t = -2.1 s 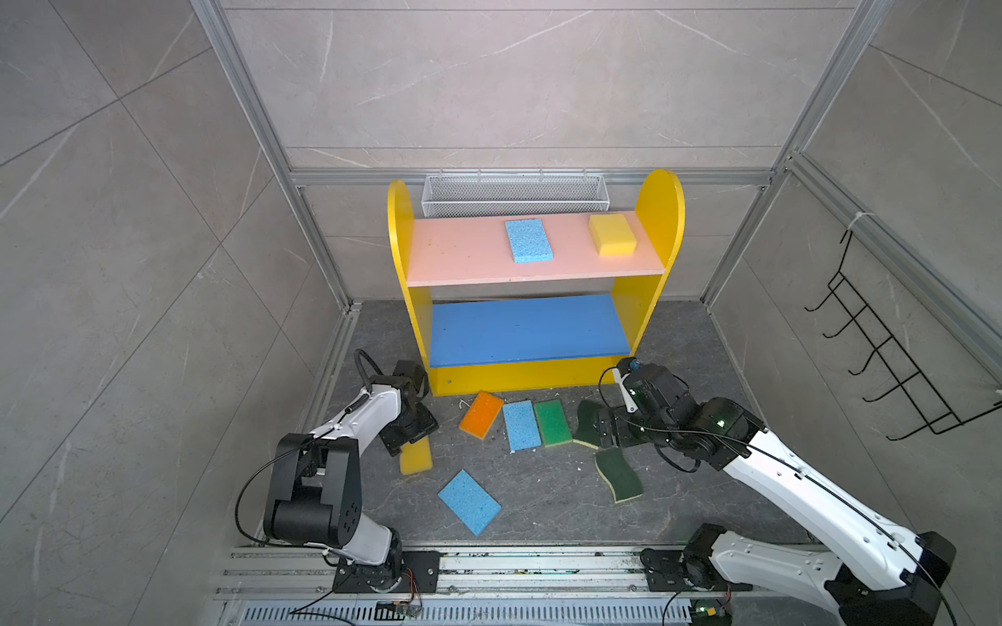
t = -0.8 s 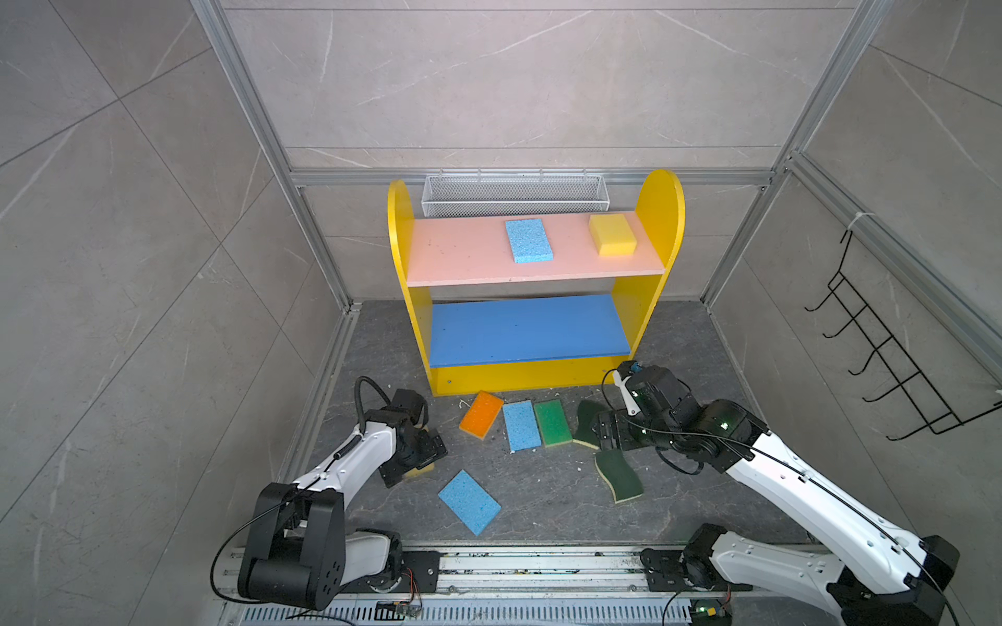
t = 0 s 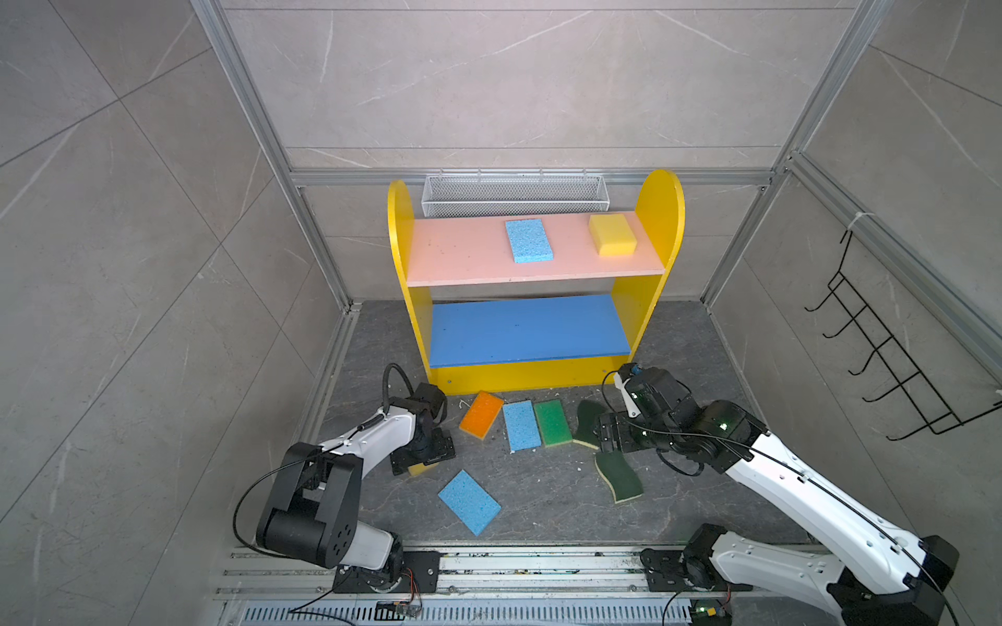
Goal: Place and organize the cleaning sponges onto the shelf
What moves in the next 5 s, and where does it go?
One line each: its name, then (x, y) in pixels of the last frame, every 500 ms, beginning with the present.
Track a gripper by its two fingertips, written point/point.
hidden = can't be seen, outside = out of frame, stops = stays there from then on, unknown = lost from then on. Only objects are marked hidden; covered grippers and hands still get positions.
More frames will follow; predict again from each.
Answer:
yellow sponge: (416, 455) (420, 454) (422, 454) (419, 453) (414, 451) hidden hidden hidden hidden (457, 215) (454, 219)
robot's left gripper: (408, 468)/(445, 457) (412, 468)/(448, 453) (413, 467)/(446, 451) (407, 469)/(435, 452) (406, 473)/(428, 460) (400, 433)/(427, 422) (419, 358)/(448, 355) (443, 299)/(474, 301) (447, 247)/(482, 252) (433, 238)/(467, 240) (437, 246)/(470, 247)

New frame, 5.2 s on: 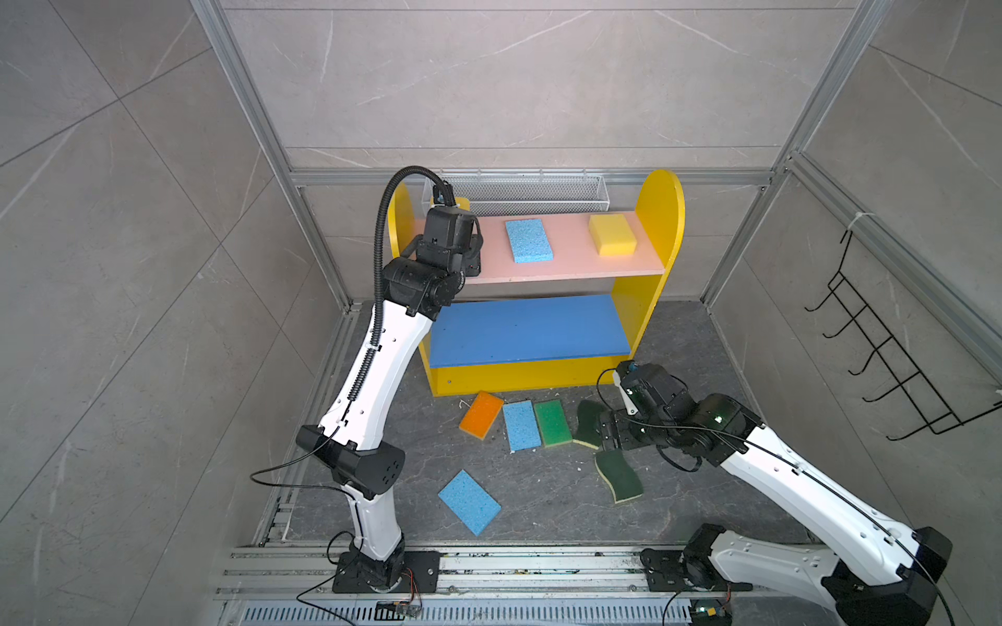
robot's left gripper: (434, 245)/(467, 244) (437, 245)/(472, 243) (440, 247)/(477, 245) (441, 247)/(474, 245) (441, 252)/(473, 249) (439, 252)/(479, 248) (436, 259)/(480, 254) (413, 269)/(462, 261) (389, 347)/(436, 339) (379, 407)/(424, 398) (372, 419)/(417, 409)
robot's right gripper: (596, 429)/(637, 419) (595, 429)/(637, 419) (595, 429)/(637, 419) (595, 429)/(637, 419) (595, 429)/(637, 419) (595, 429)/(636, 420) (595, 430)/(636, 420) (595, 427)/(635, 417) (589, 407)/(629, 399) (619, 362)/(670, 355) (659, 356)/(717, 352)

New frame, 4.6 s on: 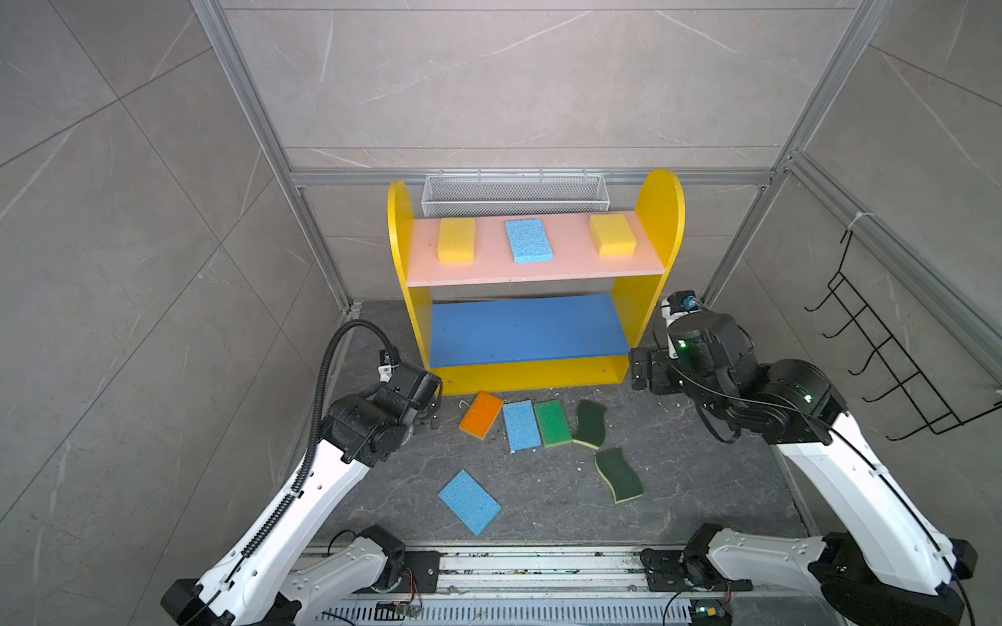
robot's left gripper: (380, 414)/(424, 406) (371, 420)/(417, 410) (375, 426)/(420, 417) (381, 432)/(425, 422) (391, 435)/(433, 426) (395, 438)/(438, 429) (394, 441)/(436, 431) (394, 444)/(436, 433) (391, 447)/(433, 434) (386, 451)/(428, 436) (382, 456)/(424, 441)
robot's right gripper: (631, 356)/(684, 349) (661, 360)/(719, 356) (660, 391)/(715, 389) (643, 428)/(693, 426) (626, 465)/(672, 465) (612, 477)/(655, 478) (602, 479)/(644, 480) (601, 483)/(641, 487) (602, 484)/(639, 488) (581, 485)/(616, 487) (581, 483)/(616, 486)

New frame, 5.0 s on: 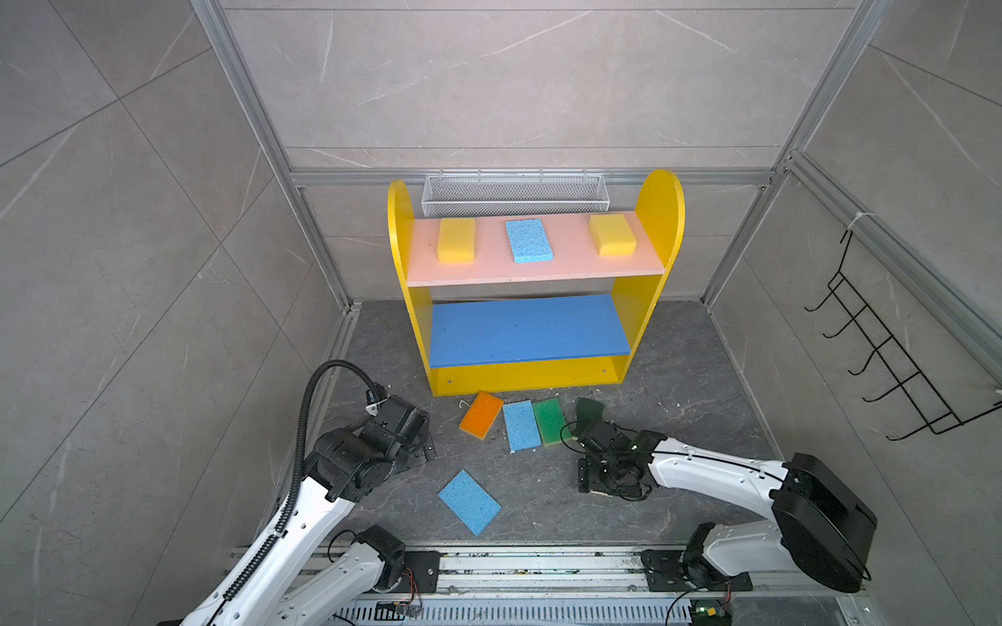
dark green wavy sponge: (601, 471) (603, 466) (601, 444) (593, 412) (591, 376) (592, 343) (593, 336) (595, 329) stops
robot's right gripper: (581, 483)/(616, 486) (591, 482)/(616, 484) (594, 463)/(618, 463) (587, 432)/(611, 431) (589, 381)/(614, 380) (583, 358)/(607, 357) (589, 348)/(613, 346) (587, 342)/(610, 339) stops

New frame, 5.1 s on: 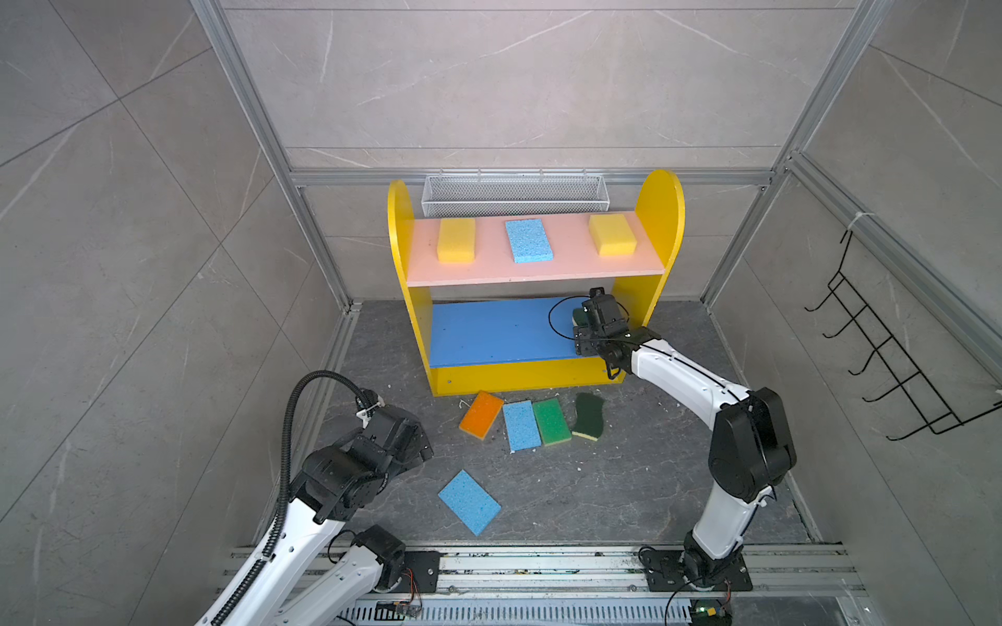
orange sponge: (481, 415) (481, 415) (481, 415) (481, 415) (481, 415) (481, 415) (481, 415) (481, 415) (481, 415) (481, 415) (493, 385)
robot's left gripper: (382, 454)/(422, 436) (382, 456)/(422, 438) (382, 457)/(423, 439) (389, 461)/(429, 444) (417, 448)/(455, 439) (440, 435)/(477, 433) (453, 428)/(489, 431) (459, 420)/(494, 426) (461, 420)/(494, 427) (465, 421)/(491, 425) (465, 416)/(493, 419)
robot's right gripper: (581, 335)/(611, 331) (583, 335)/(613, 331) (582, 336)/(613, 331) (588, 334)/(621, 332) (598, 378)/(633, 377) (610, 408)/(646, 410) (614, 423)/(650, 425) (615, 426)/(651, 429) (616, 427)/(653, 430) stops

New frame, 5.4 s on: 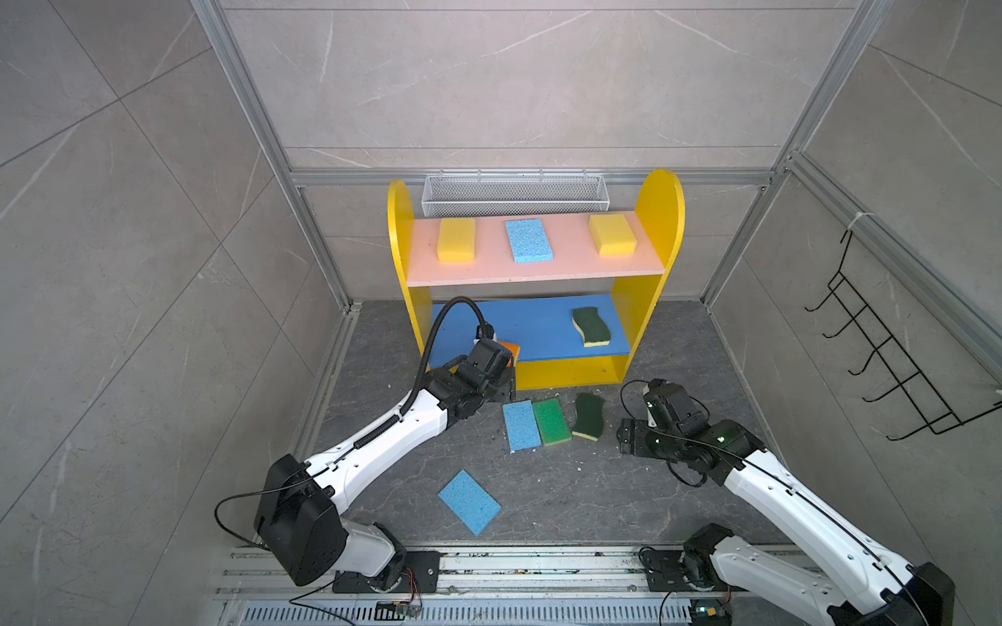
orange sponge: (503, 362) hidden hidden hidden (521, 327) stops
robot's left gripper: (480, 378)/(510, 379) (497, 356)/(526, 352) (510, 339)/(537, 333) (512, 339)/(538, 333) (509, 337)/(536, 330) (510, 335)/(540, 328) (509, 335)/(540, 328) (510, 335)/(541, 329) (509, 338)/(542, 334) (492, 349)/(528, 346) (466, 374)/(494, 370)
robot's right gripper: (618, 435)/(654, 438) (617, 437)/(653, 441) (614, 442)/(649, 445) (613, 443)/(648, 446) (612, 444)/(646, 447) (611, 443)/(645, 446) (610, 444)/(645, 447) (611, 446)/(645, 449) (612, 445)/(646, 447) (606, 443)/(639, 444) (578, 444)/(609, 441)

